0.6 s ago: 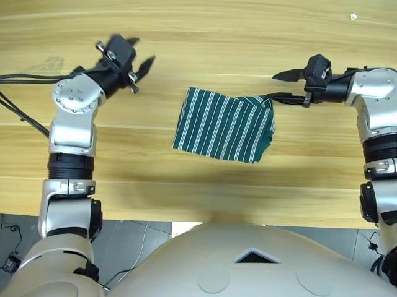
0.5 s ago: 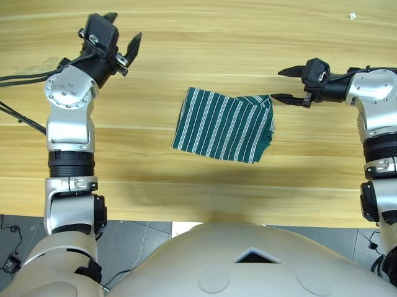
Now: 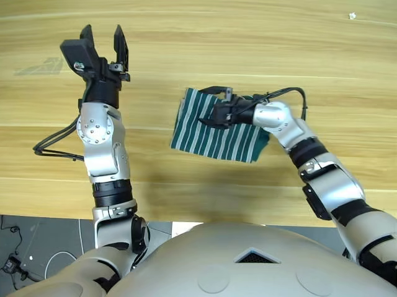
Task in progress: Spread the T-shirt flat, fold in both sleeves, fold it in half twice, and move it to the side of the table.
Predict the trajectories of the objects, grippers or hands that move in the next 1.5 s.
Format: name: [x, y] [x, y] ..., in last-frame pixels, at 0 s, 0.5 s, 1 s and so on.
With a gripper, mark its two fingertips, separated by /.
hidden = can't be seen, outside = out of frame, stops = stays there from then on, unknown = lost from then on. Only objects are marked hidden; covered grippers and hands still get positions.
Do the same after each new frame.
green striped T-shirt: [223, 126] [251, 94] [324, 102] [353, 105]
left gripper: [89, 24]/[118, 24] [102, 40]/[131, 40] [109, 54]/[135, 52] [114, 39]/[143, 38]
right gripper: [198, 119]/[198, 91] [233, 80]/[244, 54] [319, 79]/[343, 60] [313, 38]/[349, 25]

